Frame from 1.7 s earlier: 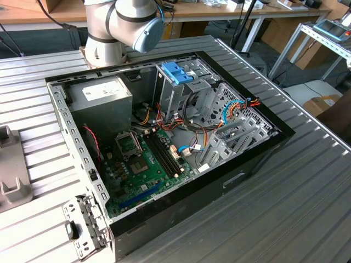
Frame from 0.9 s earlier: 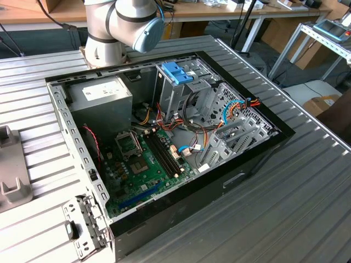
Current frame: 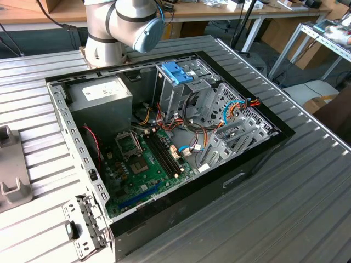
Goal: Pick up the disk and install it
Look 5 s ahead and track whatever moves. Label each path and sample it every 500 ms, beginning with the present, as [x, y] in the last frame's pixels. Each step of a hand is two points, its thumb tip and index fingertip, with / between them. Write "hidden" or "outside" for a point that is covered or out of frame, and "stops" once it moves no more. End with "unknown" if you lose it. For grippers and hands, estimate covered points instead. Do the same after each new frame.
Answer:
white-gloved human hand: [324, 35]/[328, 27] outside outside outside outside outside outside outside outside outside [266, 54]/[262, 53]

